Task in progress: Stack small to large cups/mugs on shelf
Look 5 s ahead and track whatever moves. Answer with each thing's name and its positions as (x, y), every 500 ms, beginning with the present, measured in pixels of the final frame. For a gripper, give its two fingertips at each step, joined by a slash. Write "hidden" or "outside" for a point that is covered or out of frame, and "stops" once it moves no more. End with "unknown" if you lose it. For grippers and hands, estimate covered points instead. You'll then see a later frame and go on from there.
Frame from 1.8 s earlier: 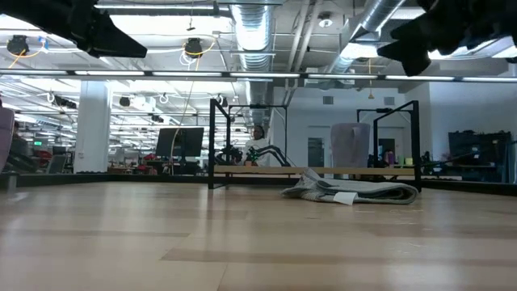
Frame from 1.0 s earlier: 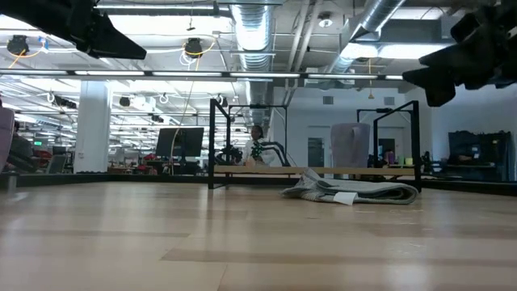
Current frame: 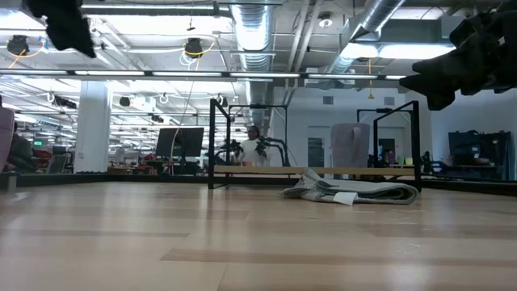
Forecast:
robot's left gripper: (95, 58)/(92, 48) (40, 76)/(32, 67) outside outside outside outside outside outside outside outside outside

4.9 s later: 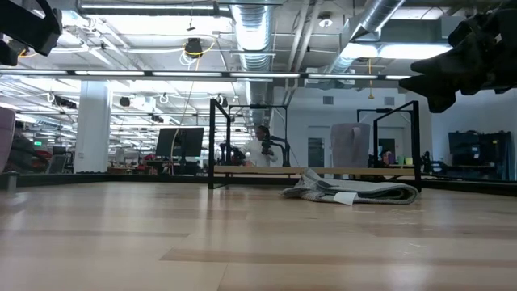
pink ribbed mug with white handle: (3, 139) (5, 146) (62, 150) (143, 142) (173, 138) (202, 116) (208, 150) (209, 142) (204, 143) (198, 148) (198, 148)
robot's left gripper: outside outside (34, 122)/(34, 122) (142, 110)/(142, 110) (144, 117)/(144, 117) (166, 107)/(166, 107) (171, 142)/(171, 142) (184, 109)/(184, 110) (166, 126)/(166, 126) (162, 128)/(161, 128) (163, 128)/(161, 128)

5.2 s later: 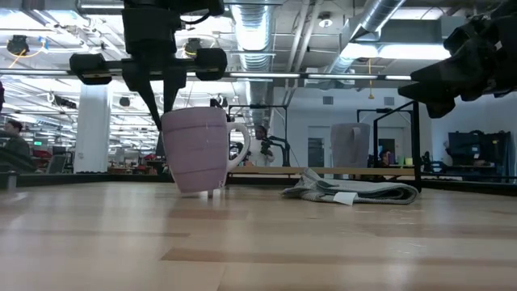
pink ribbed mug with white handle: (199, 149) (212, 143) (212, 145) (209, 154) (214, 154) stops
robot's left gripper: (165, 128)/(163, 128) (177, 125)/(176, 125) (178, 124)/(175, 125) (184, 124)/(174, 126) (190, 125)/(181, 128) (194, 128)/(185, 130) (193, 128)/(183, 130) (196, 127)/(176, 131) (198, 126)/(171, 130) (216, 93)/(191, 94) (227, 7)/(213, 1)

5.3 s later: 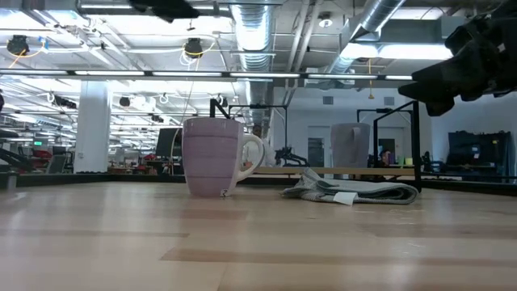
robot's left gripper: (198, 13)/(188, 7) (171, 48)/(164, 45) (158, 65)/(151, 62) (146, 79)/(140, 78) (145, 83)/(138, 82) (144, 88)/(137, 87) (143, 91)/(136, 91) (142, 95)/(134, 95) (141, 97)/(133, 97) stops
robot's right gripper: (412, 79)/(398, 93) (411, 56)/(396, 70) (391, 61)/(379, 73) (354, 46)/(344, 57) (316, 38)/(305, 47) (290, 50)/(274, 59) (261, 35)/(249, 44) (243, 30)/(233, 37) (230, 54)/(218, 55) (219, 91)/(206, 88) (212, 115)/(199, 111)

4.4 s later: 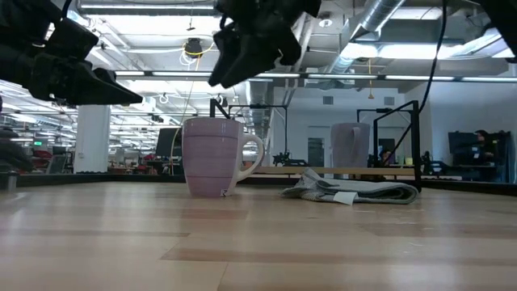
robot's right gripper: (224, 85)/(211, 83) (213, 113)/(200, 109) (209, 114)/(198, 110) (206, 112)/(196, 108) (200, 108)/(192, 105) (204, 119)/(197, 116) (204, 122)/(197, 119) (201, 132)/(194, 130) (201, 143)/(194, 141) (200, 138)/(199, 137) (206, 142)/(207, 142)

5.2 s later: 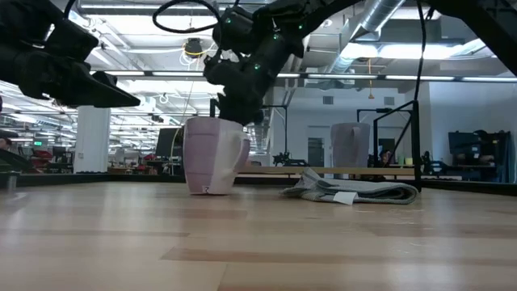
pink ribbed mug with white handle: (214, 154) (235, 141) (258, 113) (286, 114) (294, 123) (301, 129) (305, 129) (304, 143) stops
robot's left gripper: (138, 104)/(128, 103) (137, 103)/(126, 102) (135, 108)/(121, 107) (135, 110)/(121, 111) (135, 111)/(122, 111) stops
robot's right gripper: (215, 142)/(216, 142) (241, 129)/(243, 130) (272, 99)/(274, 100) (296, 110)/(298, 110) (304, 120)/(305, 121) (307, 121)/(308, 122) (309, 121)/(311, 121) (309, 134)/(311, 134) stops

